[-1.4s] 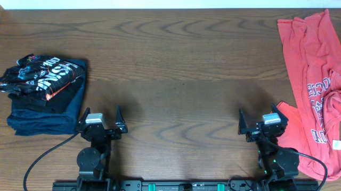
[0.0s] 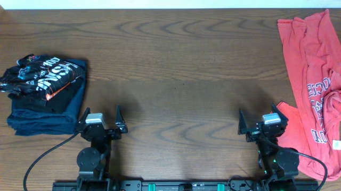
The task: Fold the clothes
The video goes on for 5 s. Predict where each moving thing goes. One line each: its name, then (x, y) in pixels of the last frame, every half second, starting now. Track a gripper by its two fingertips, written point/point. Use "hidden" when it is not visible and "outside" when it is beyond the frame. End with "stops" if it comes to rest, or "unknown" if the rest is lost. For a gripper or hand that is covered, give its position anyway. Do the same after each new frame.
red soccer T-shirt: (314, 97) (314, 97) (313, 97) (312, 98) (312, 98) (310, 96) (297, 89) (284, 81) (272, 75) (267, 75) (267, 75)
robot's left gripper: (91, 108)/(118, 106) (92, 108)/(119, 106) (114, 116)/(136, 115) (114, 122)/(137, 117) (114, 127)/(138, 121) (114, 127)/(138, 120) (114, 126)/(138, 120) (114, 123)/(137, 117) (114, 117)/(137, 111) (120, 92)/(141, 86) (157, 88)/(175, 81)
robot's right gripper: (240, 109)/(269, 104) (240, 109)/(269, 104) (243, 108)/(271, 107) (247, 104)/(276, 106) (256, 116)/(282, 126) (258, 122)/(276, 132) (269, 130)/(269, 130) (221, 92)/(221, 92) (181, 75)/(202, 67) (238, 70)/(263, 74) (255, 86)/(281, 94)

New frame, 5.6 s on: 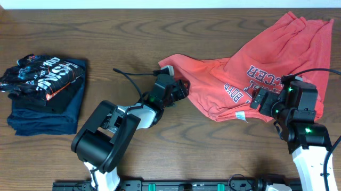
red soccer T-shirt: (267, 75) (265, 74) (193, 71) (189, 71) (189, 71) (189, 71) (188, 74) (187, 83) (187, 86) stops
robot's left gripper: (181, 84)/(189, 82) (170, 84)/(171, 84) (99, 46)/(110, 35) (158, 87)/(176, 80) (187, 99)/(208, 99) (200, 103)/(212, 103) (203, 121)/(203, 121) (187, 158)/(192, 158) (172, 145)/(193, 146) (173, 133)/(192, 137) (181, 129)/(199, 136)
robot's right gripper: (254, 92)/(280, 101) (257, 96)/(284, 105) (259, 96)/(286, 105) stops

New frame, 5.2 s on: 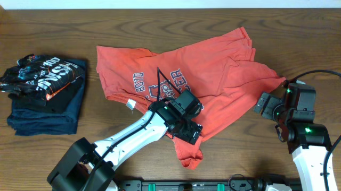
robot's left gripper: (180, 128)/(198, 137) (183, 132)/(194, 138) (169, 149)/(170, 149) (147, 166)/(161, 161) (149, 144)/(175, 141) (152, 137)/(177, 141) (160, 139)/(183, 148) (160, 143)/(183, 149) (169, 147)/(174, 147) (171, 147)/(171, 147) (161, 139)/(180, 141)

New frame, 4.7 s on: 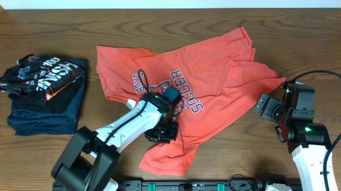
red soccer T-shirt: (185, 92) (185, 92) (185, 92) (182, 90) (177, 89) (177, 89) (177, 89) (177, 89) (177, 89) (177, 89) (182, 87)
robot's left gripper: (168, 143)/(169, 143) (163, 138)/(182, 140) (173, 146)/(174, 146) (151, 132)/(152, 132) (131, 135)/(132, 135) (132, 132)/(132, 132) stops
robot's right gripper: (259, 99)/(286, 109) (259, 99)/(286, 109) (259, 99)/(286, 109) (257, 97)/(283, 107) (257, 91)/(280, 102) (254, 82)/(276, 88) (254, 84)/(276, 90) (259, 99)/(274, 106) (281, 95)/(289, 101) (269, 99)/(278, 107) (289, 86)/(289, 86)

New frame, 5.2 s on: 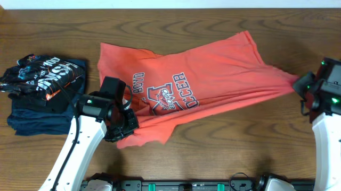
red soccer T-shirt: (184, 86) (189, 91) (190, 93) (190, 95) stops
robot's right gripper: (309, 88)/(309, 88) (304, 110)/(305, 110) (294, 112)/(301, 117) (271, 126)/(288, 143) (270, 121)/(286, 138) (275, 100)/(293, 111) (261, 91)/(276, 96) (260, 92)/(271, 95) (264, 92)/(272, 95) (267, 94)/(269, 94) (283, 87)/(283, 87)

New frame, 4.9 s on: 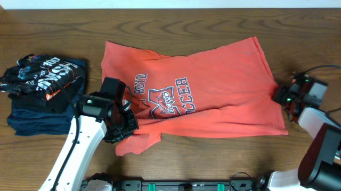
robot's right gripper: (276, 90)/(276, 90) (283, 86)/(291, 93) (286, 113)/(296, 123) (278, 137)/(286, 147) (278, 134)/(285, 144) (280, 129)/(288, 139) (279, 129)/(286, 139) (278, 128)/(285, 137) (275, 121)/(281, 130) (274, 126)/(278, 131) (271, 132)/(271, 132)

